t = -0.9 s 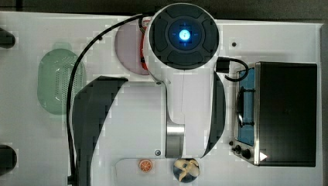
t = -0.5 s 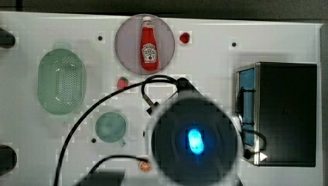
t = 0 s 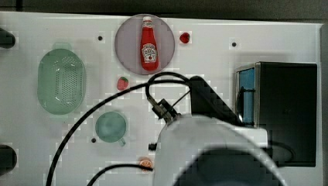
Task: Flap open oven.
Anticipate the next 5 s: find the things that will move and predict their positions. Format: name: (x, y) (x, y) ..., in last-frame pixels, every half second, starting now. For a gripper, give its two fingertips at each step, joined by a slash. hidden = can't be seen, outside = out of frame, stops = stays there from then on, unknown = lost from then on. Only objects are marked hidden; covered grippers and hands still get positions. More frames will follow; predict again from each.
blue oven door with black handle: (246, 106) (246, 106) (246, 106) (246, 106) (246, 106) (246, 106) (246, 106) (246, 106) hidden hidden (221, 105)
gripper: (192, 140)/(171, 116) (187, 134)/(179, 125) (207, 123)/(198, 117) (234, 111)/(225, 108) (255, 112)/(246, 110) (258, 112)/(249, 110) (254, 109)/(246, 108) (254, 109)/(245, 109) (247, 109)/(239, 108) (230, 104)/(223, 105) (206, 107)/(199, 108)

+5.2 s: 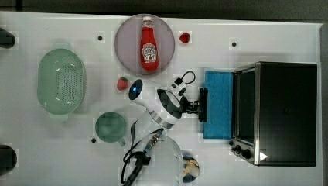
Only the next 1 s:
gripper: (201, 110)/(195, 111) (199, 111)/(193, 111) (178, 95)/(172, 90)

